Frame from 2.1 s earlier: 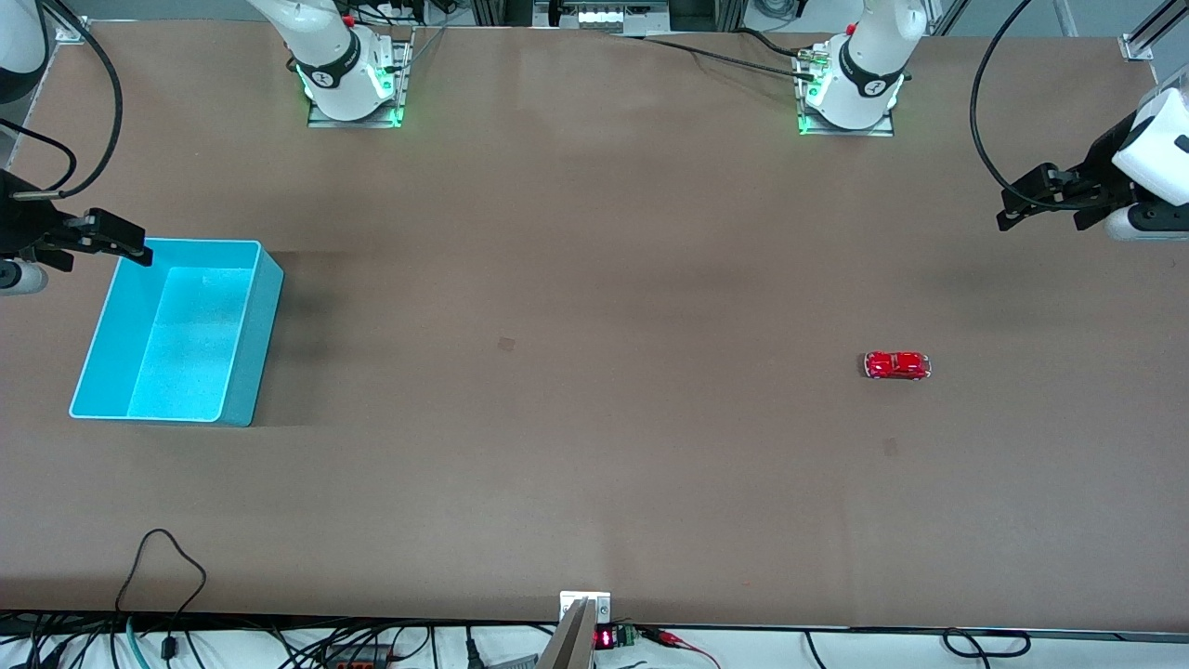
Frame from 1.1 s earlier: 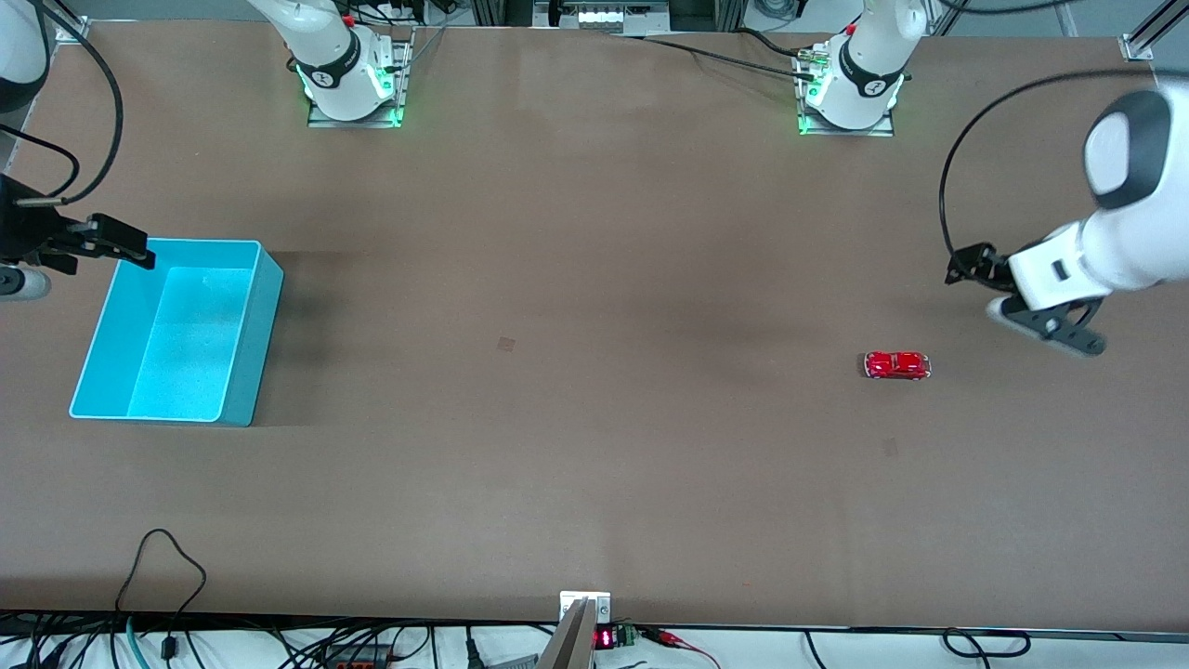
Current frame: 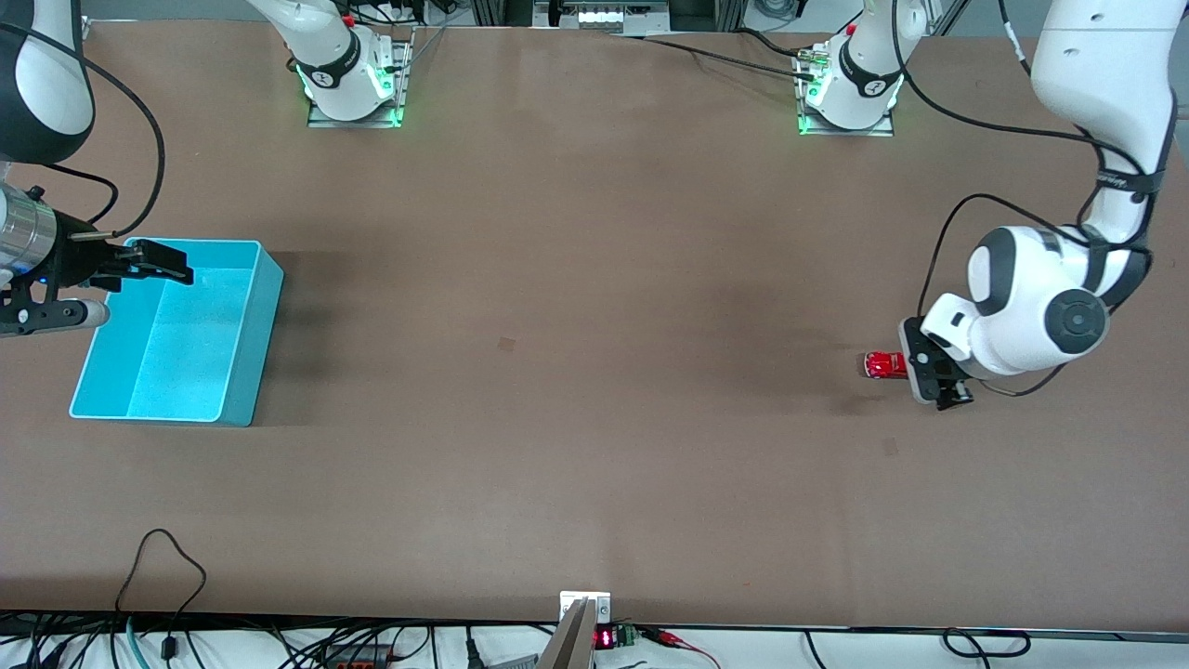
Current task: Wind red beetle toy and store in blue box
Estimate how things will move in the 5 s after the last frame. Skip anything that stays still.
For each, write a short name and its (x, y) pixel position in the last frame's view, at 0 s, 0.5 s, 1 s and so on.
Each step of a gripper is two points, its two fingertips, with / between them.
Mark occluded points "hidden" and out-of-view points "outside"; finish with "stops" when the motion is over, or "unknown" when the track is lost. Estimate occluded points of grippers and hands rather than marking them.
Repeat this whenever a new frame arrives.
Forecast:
red beetle toy car: (897, 366) (897, 366) (897, 366) (897, 363) (897, 361) (897, 361) (924, 360) (955, 359) (934, 359) (820, 359) (641, 359)
robot's left gripper: (913, 342)/(926, 392) (900, 343)/(906, 391) (901, 338)/(908, 385) (899, 341)/(904, 375) (899, 348)/(902, 370) (900, 349)/(902, 370) (911, 349)/(913, 371) (955, 352)/(957, 373) (981, 330)/(984, 374) (985, 328)/(984, 380) (964, 338)/(960, 390)
robot's right gripper: (122, 284)/(187, 277) (122, 284)/(187, 278) (123, 285)/(188, 278) (122, 285)/(187, 278) (123, 285)/(188, 278) (123, 285)/(188, 278) (123, 285)/(188, 278) (123, 285)/(188, 278) (124, 285)/(189, 278) (126, 285)/(191, 278) (142, 268)/(204, 260)

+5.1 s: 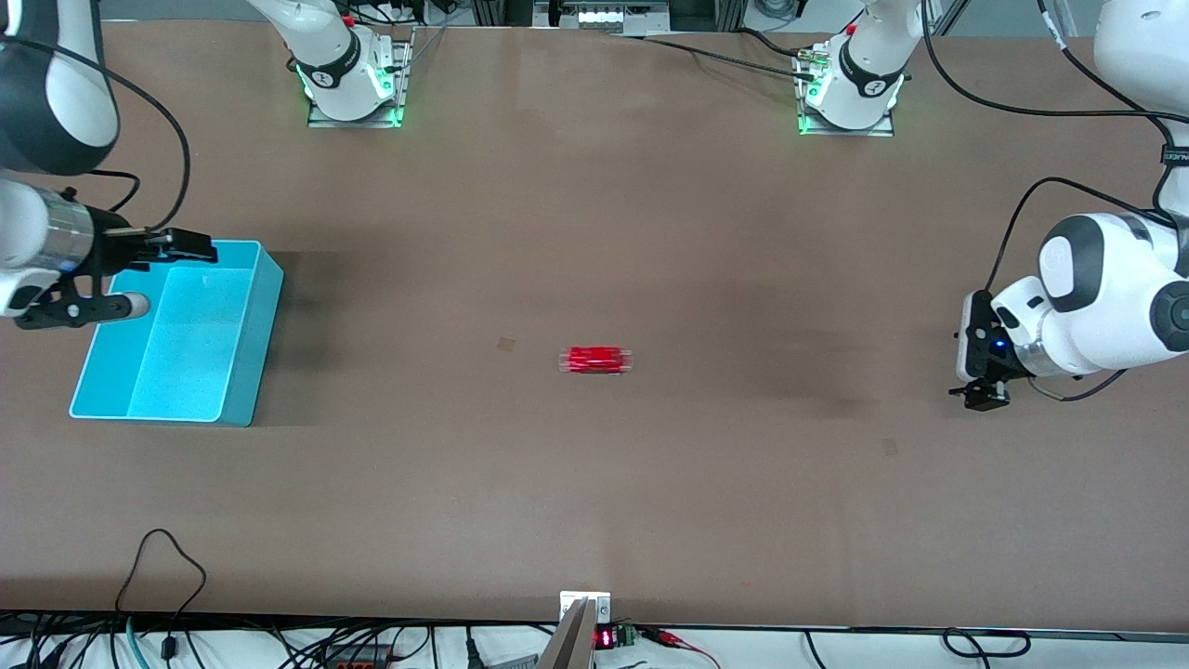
red beetle toy car: (596, 359) (458, 357) (377, 356) (347, 355) (344, 355) (342, 359) (324, 365) (237, 345) (186, 324) (214, 326) (215, 327)
robot's left gripper: (959, 339)/(955, 391) (946, 346)/(950, 400) (930, 347)/(953, 402) (933, 358)/(977, 406) (931, 372)/(992, 404) (1004, 367)/(1079, 373) (1042, 287)/(1115, 281) (1015, 253)/(1086, 249) (1014, 242)/(1084, 239) stops
robot's right gripper: (149, 264)/(210, 256) (202, 280)/(257, 269) (229, 316)/(265, 275) (297, 354)/(317, 308) (319, 373)/(335, 328) (347, 371)/(357, 338) (331, 381)/(343, 357) (208, 361)/(236, 348) (171, 331)/(197, 333) (171, 336)/(211, 342) (78, 318)/(142, 322)

